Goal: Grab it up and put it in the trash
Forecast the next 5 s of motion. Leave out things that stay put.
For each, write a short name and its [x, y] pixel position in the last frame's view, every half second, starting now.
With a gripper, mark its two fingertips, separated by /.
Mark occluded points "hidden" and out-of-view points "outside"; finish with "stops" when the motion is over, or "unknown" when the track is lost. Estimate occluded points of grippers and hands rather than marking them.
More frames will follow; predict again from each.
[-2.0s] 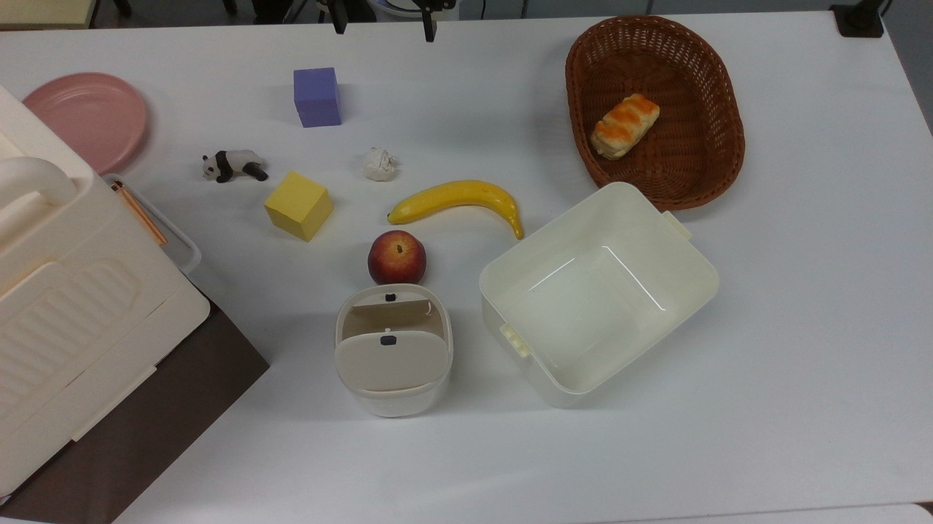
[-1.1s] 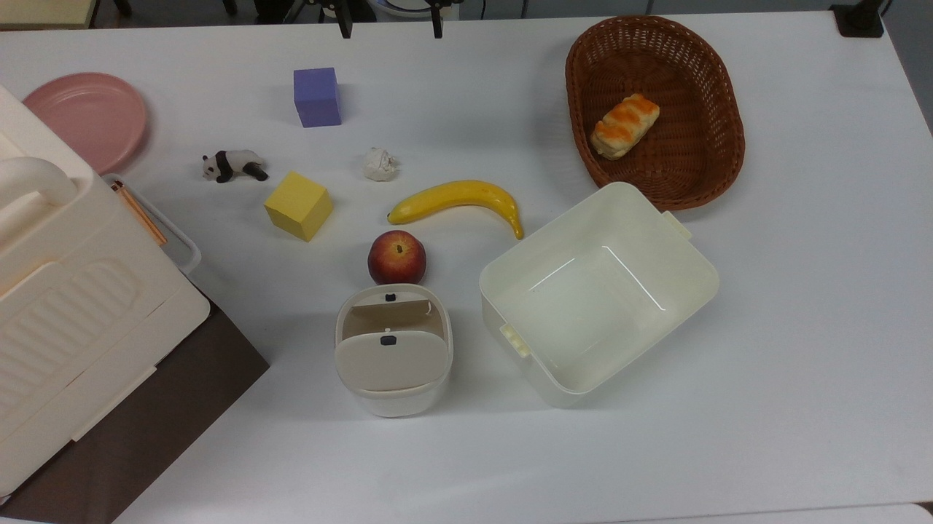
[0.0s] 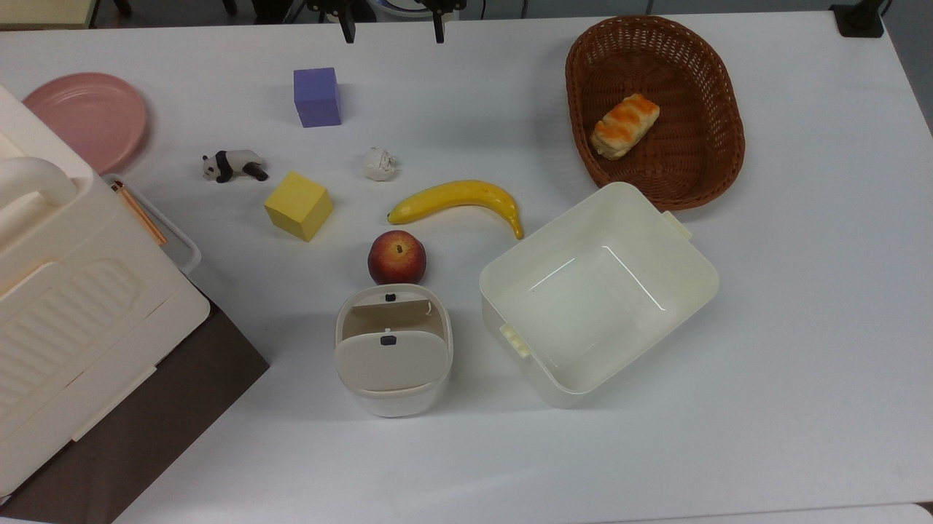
gripper: [355, 38]/[437, 37] [359, 44]/[438, 44] [366, 68]/[440, 68] [362, 89]/[431, 92] [348, 102]/[415, 108] [325, 130]/[388, 140] [337, 141]/[396, 151] [337, 148]/[396, 157] [347, 161]/[404, 169] [370, 169]/[385, 172] [369, 174]/[381, 176]

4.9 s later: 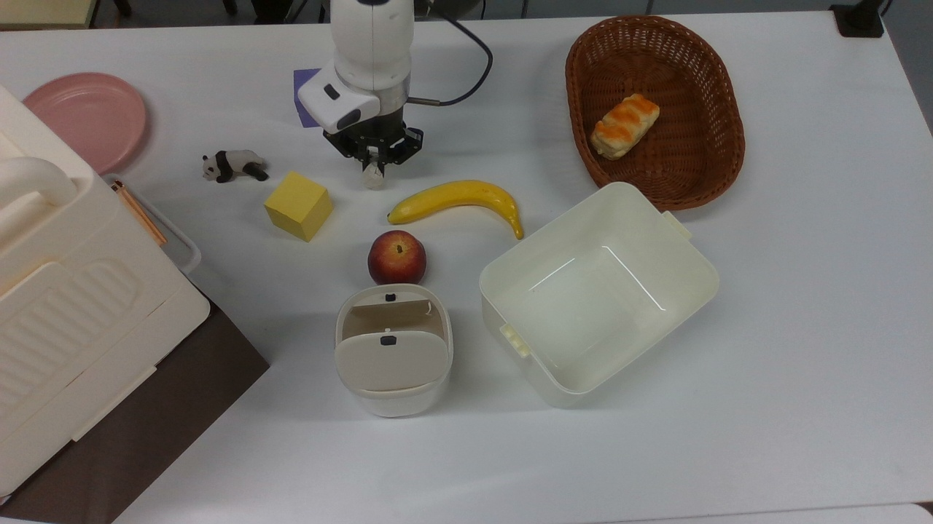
crumpled white paper ball: [373, 173] [363, 177] [376, 198] [394, 256] [400, 285] [402, 297] [401, 306] [401, 312] hidden hidden hidden
gripper: [370, 173]/[382, 175] [358, 179]/[370, 181] [374, 199]/[387, 201] [396, 268]/[409, 270] [395, 281]/[409, 283] [397, 300]/[411, 301] [396, 311]/[410, 312] [394, 319]/[410, 321] [364, 307]/[440, 314] [341, 235]/[421, 249] [336, 73]/[417, 92]

